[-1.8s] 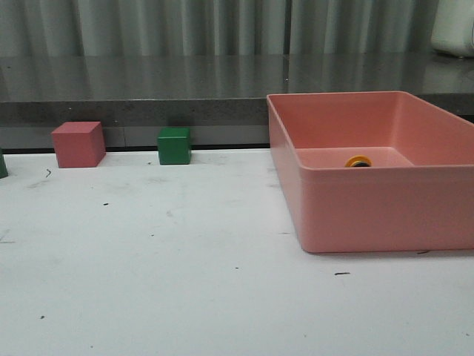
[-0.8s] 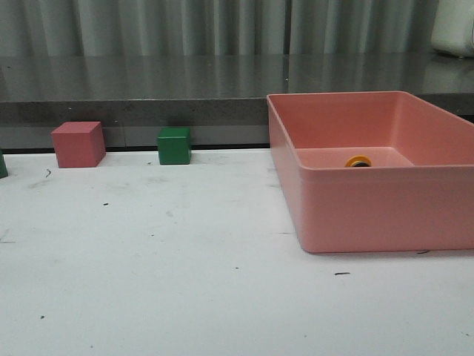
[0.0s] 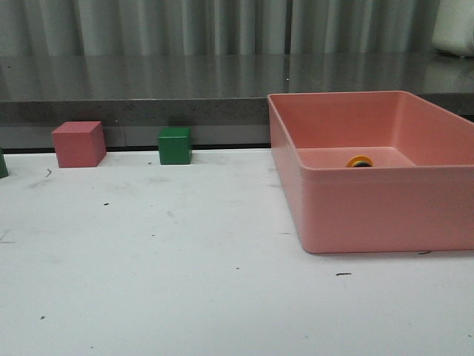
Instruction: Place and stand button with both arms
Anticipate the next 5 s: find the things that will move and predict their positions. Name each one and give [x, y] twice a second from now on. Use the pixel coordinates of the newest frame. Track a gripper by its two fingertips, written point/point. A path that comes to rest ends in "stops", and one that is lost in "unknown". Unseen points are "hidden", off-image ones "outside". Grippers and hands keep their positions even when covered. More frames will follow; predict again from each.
yellow-capped push button: [365, 180] [365, 180] [365, 180] [365, 180] [365, 180] [374, 180] [384, 134] [295, 64] [151, 157] [141, 211] [155, 224]
robot's right gripper: outside outside outside [398, 38]/[460, 44] [359, 131]/[410, 138] [353, 181]/[391, 186] [360, 159]/[387, 163] [288, 36]/[318, 42] [88, 155]/[126, 165] [118, 204]/[151, 212] [134, 220]/[167, 227]

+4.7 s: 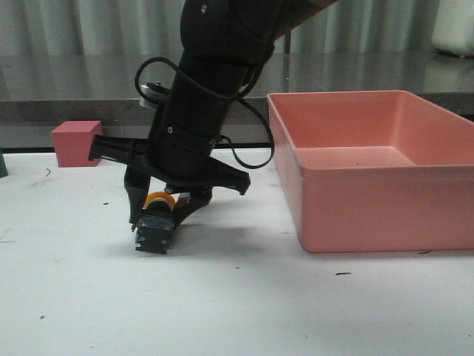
robot's left gripper: outside outside outside outside outside outside outside [46, 55]/[108, 43] [121, 180]/[179, 172] [131, 231]/[186, 224] [146, 231]/[171, 228]
robot's right gripper: [135, 221]/[167, 228] [126, 217]/[174, 227] [139, 131]/[149, 133] [290, 59]/[290, 59] outside outside outside stops

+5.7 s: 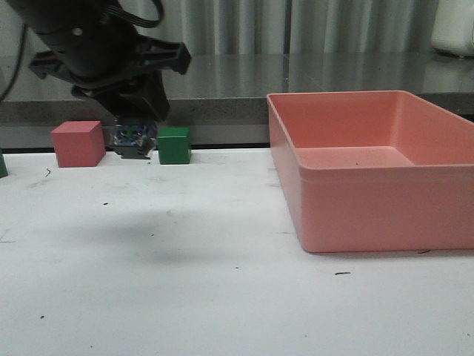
yellow-capped push button: [136, 127] [53, 59] [98, 146] [97, 176] [95, 207] [93, 219] stops
robot's left gripper: [141, 122]/[164, 121] [49, 42]/[73, 39] [99, 134]/[120, 137] [98, 200]/[119, 203] [92, 204]/[127, 210] [79, 126]/[125, 129] outside outside outside outside outside

